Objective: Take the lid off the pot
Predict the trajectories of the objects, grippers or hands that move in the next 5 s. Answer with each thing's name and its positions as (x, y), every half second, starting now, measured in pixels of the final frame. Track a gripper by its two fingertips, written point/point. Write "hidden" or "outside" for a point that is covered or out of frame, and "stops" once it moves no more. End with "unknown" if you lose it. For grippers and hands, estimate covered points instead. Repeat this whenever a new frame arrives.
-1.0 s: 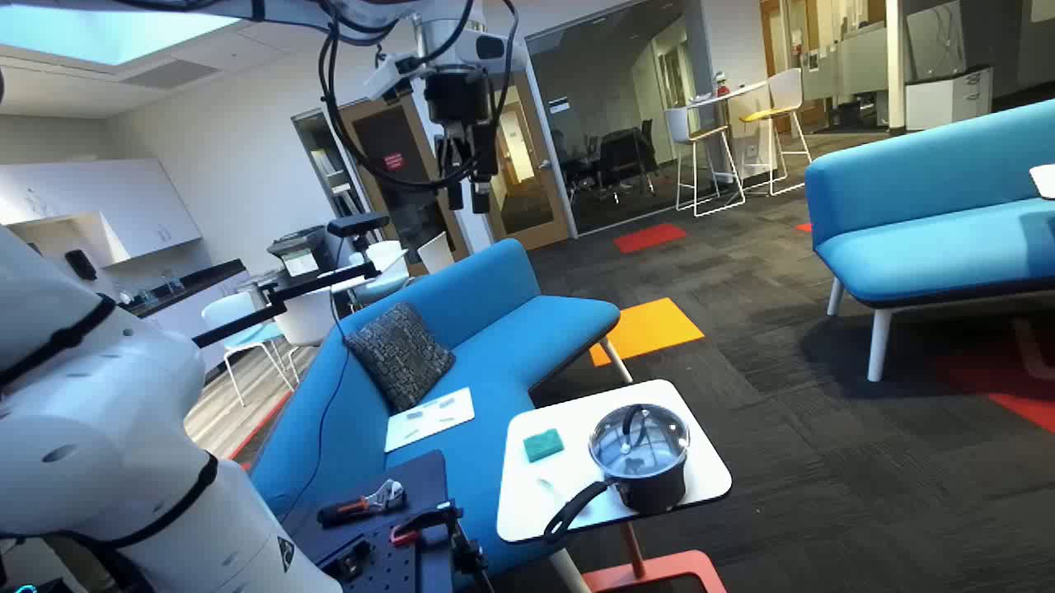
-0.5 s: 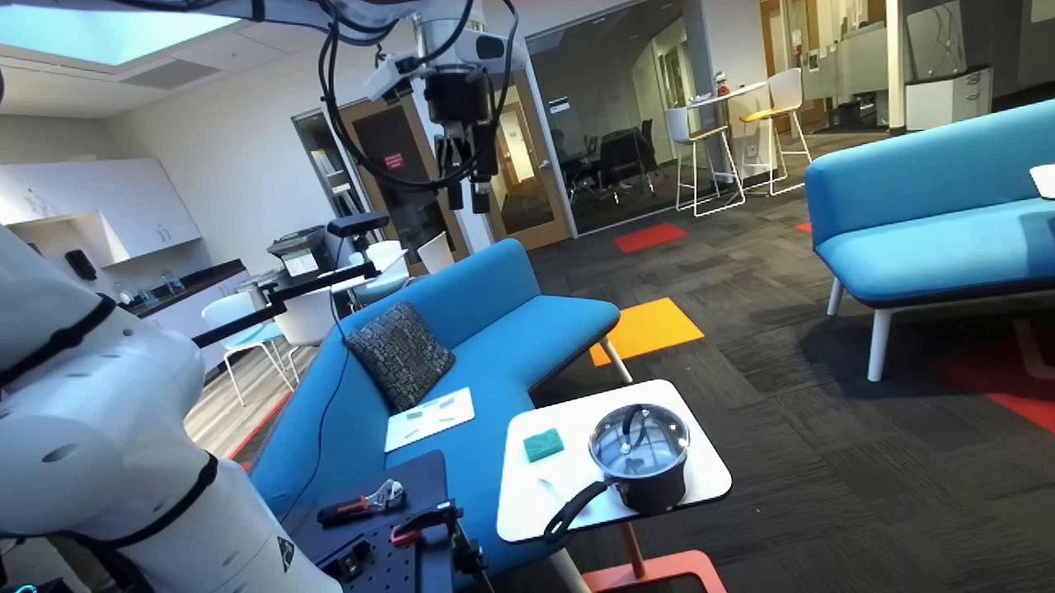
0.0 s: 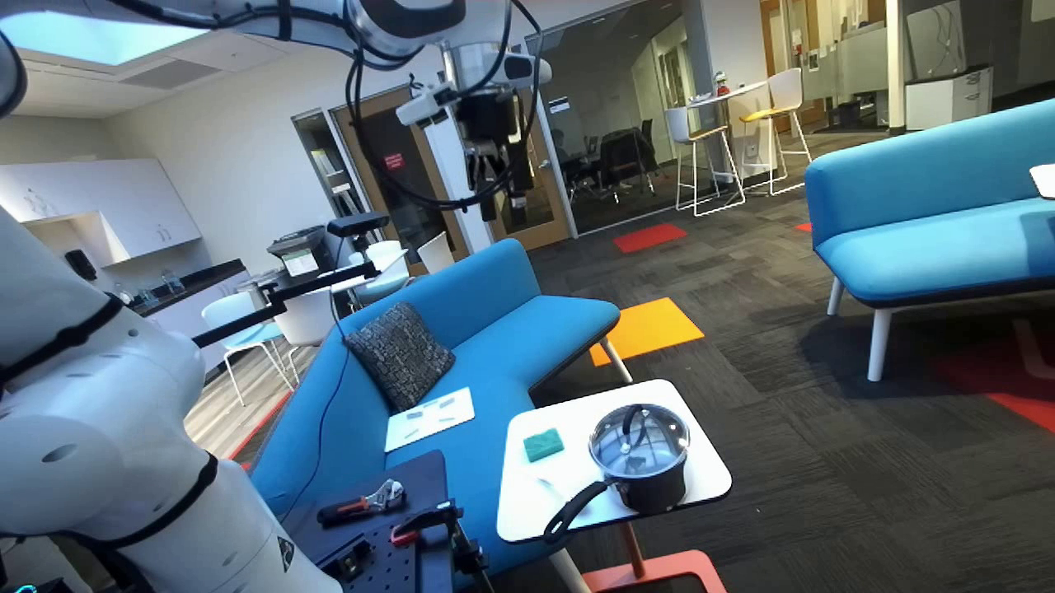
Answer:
gripper: (519, 225)/(492, 219) (575, 288)/(546, 277) (589, 323)/(565, 308) (617, 317)/(589, 303) (632, 345)/(602, 325) (637, 384)/(608, 360) (641, 406)/(612, 379) (646, 424)/(618, 395) (642, 432)/(616, 404) (637, 430)/(626, 419) (634, 426)/(630, 422)

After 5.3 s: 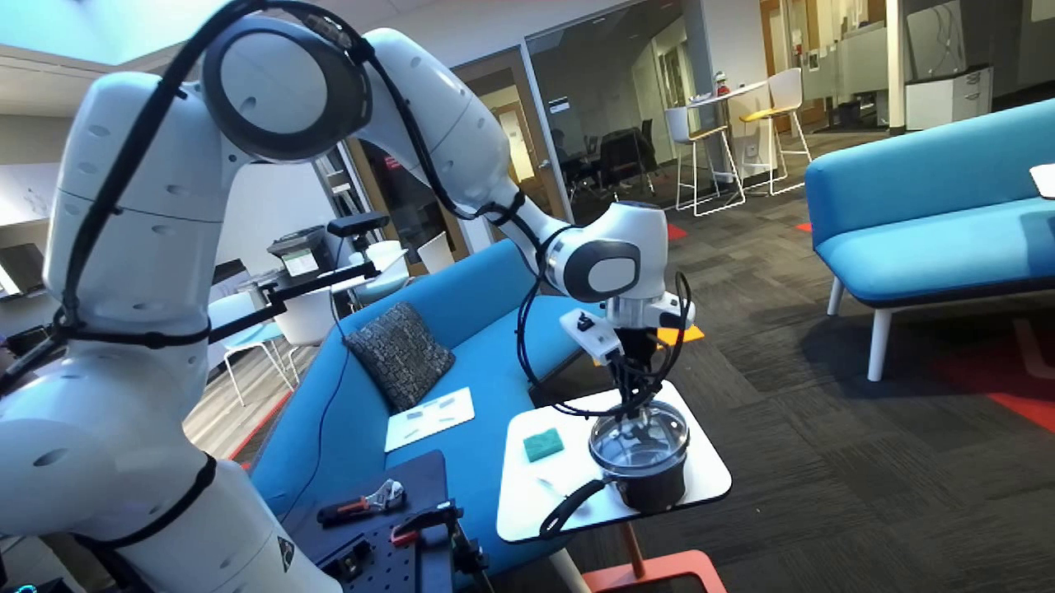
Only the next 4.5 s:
glass pot lid with black handle: (638, 433) (632, 398) (615, 362) (605, 358) (593, 366) (583, 385) (587, 394) (600, 403) (606, 410) (605, 414)
gripper: (634, 419)/(630, 414) (627, 385)/(622, 381) (609, 348)/(604, 346) (592, 337)/(587, 335) (592, 350)/(587, 348) (577, 375)/(572, 374) (584, 384)/(579, 383) (599, 390)/(593, 388) (604, 398)/(599, 397) (608, 398)/(594, 394)

